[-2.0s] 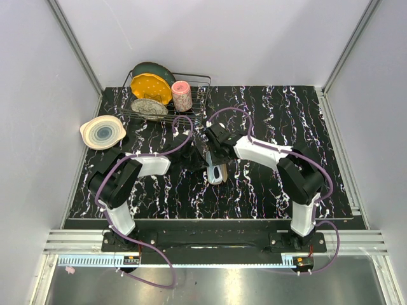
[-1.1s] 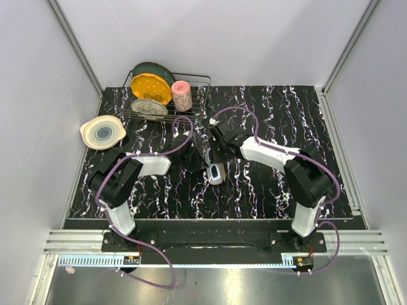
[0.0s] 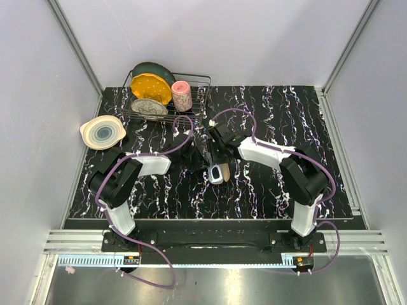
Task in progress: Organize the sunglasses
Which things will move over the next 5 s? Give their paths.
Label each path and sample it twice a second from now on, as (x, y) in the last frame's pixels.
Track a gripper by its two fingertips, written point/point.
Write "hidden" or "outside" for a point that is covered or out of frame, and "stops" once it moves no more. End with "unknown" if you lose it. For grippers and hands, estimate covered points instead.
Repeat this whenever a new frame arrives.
robot's right gripper: (210, 163)/(218, 162) (211, 162)/(220, 161) (215, 162)/(220, 161) (217, 163)/(221, 163) (218, 164)/(220, 163) (217, 164)/(219, 164) (215, 165)/(220, 163) (214, 157)/(222, 155) (226, 150)/(236, 150) (223, 158)/(233, 158) (221, 156)/(228, 157)

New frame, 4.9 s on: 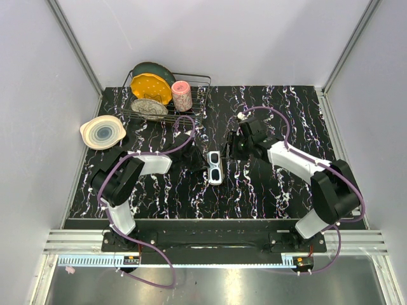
robot's left gripper: (208, 166)/(209, 166) (208, 166)/(209, 166) (207, 166)/(208, 165) (206, 165)/(207, 165) (207, 167)/(208, 167) (208, 167)/(209, 167) (208, 168)/(209, 168) (207, 169)/(209, 168) (201, 171)/(206, 168) (199, 173)/(200, 173) (208, 180)/(208, 180)
robot's right gripper: (222, 156)/(230, 157) (220, 159)/(224, 159) (218, 157)/(222, 158) (210, 158)/(214, 159) (209, 161)/(215, 161) (210, 169)/(223, 167) (208, 173)/(222, 170) stops

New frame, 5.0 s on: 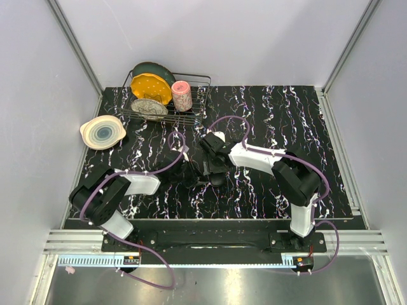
black glasses case: (216, 170) (216, 170) (216, 170) (215, 170) (215, 170) (215, 170) (216, 169) (225, 164) (237, 159) (249, 153) (258, 149)
robot's left gripper: (209, 181)/(209, 181) (210, 181)/(210, 181) (200, 174)/(200, 174) (190, 173)/(190, 173) (186, 169)/(186, 169) (185, 169)/(185, 169) (182, 162)/(182, 162) (175, 158)/(175, 158) (172, 158)/(173, 157) (170, 157)/(172, 156) (164, 159)/(176, 154)
robot's right gripper: (209, 173)/(222, 171) (209, 172)/(222, 171) (210, 172)/(222, 171) (208, 169)/(225, 166) (214, 161)/(222, 160) (212, 165)/(220, 163) (209, 164)/(228, 159) (209, 171)/(226, 165) (213, 173)/(226, 169) (244, 157)/(257, 158) (251, 152)/(268, 154)

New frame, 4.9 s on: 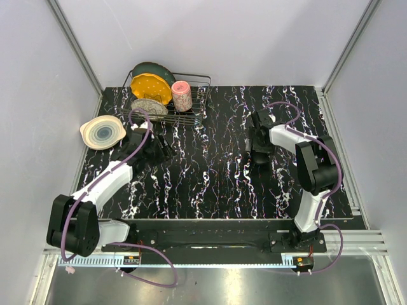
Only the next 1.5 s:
robot's left gripper: (164, 159)/(176, 154) (156, 158)/(174, 149) (147, 144)/(167, 138) (137, 129)/(159, 123)
robot's right gripper: (251, 152)/(268, 154) (252, 143)/(272, 147) (255, 126)/(275, 131) (253, 121)/(271, 122)

